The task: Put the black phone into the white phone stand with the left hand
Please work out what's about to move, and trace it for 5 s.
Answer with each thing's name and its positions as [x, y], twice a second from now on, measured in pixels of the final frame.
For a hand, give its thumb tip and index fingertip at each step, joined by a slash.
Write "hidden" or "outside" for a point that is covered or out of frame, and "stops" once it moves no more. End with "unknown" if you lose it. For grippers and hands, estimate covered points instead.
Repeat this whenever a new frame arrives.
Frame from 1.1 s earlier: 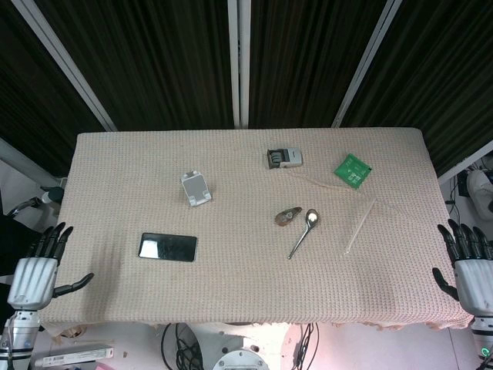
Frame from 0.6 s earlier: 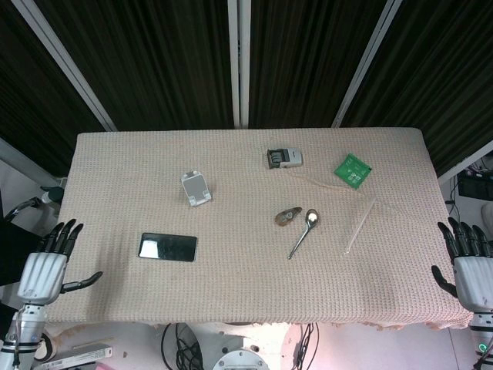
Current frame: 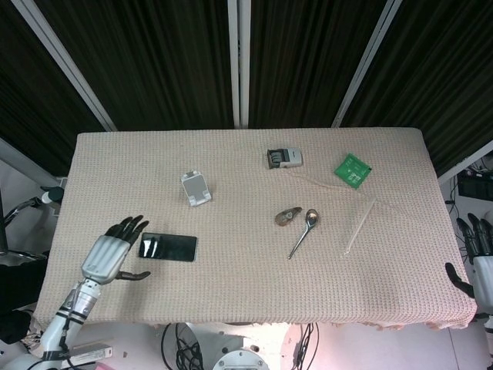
black phone: [168, 247] [168, 247] [168, 247] [168, 247] [167, 247] [166, 245] [164, 239] [157, 213] [167, 183] [184, 178] [193, 179]
left hand: [150, 273]/[148, 222] [162, 267]/[170, 225] [160, 263]/[171, 227] [159, 261]/[169, 231] [158, 259]/[168, 232] [156, 258]/[166, 230] [153, 253]/[164, 224] [142, 224]/[157, 194] [151, 186]/[167, 160] [168, 182]/[194, 156] [176, 181]/[206, 159]
right hand: [448, 264]/[458, 219] [455, 264]/[466, 220] [457, 264]/[469, 219] [456, 265]/[467, 221] stops

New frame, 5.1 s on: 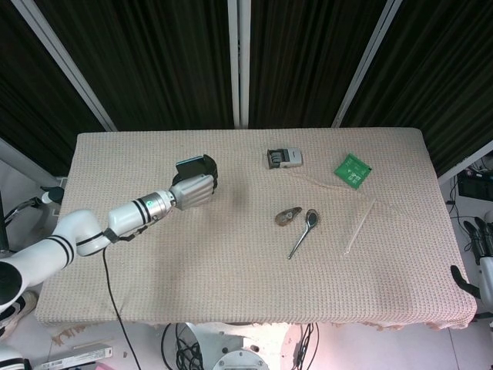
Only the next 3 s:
left hand: [177, 180]/[207, 160] [181, 182]/[212, 163] [177, 183]/[206, 161] [173, 182]/[202, 156] [170, 182]/[202, 155] [169, 185]/[199, 160] [167, 189]/[193, 167]
right hand: [453, 266]/[465, 221] [455, 267]/[468, 222] [455, 267]/[468, 222] [455, 266]/[469, 222] [456, 265]/[470, 222] [459, 266]/[473, 222] [464, 267]/[479, 223]

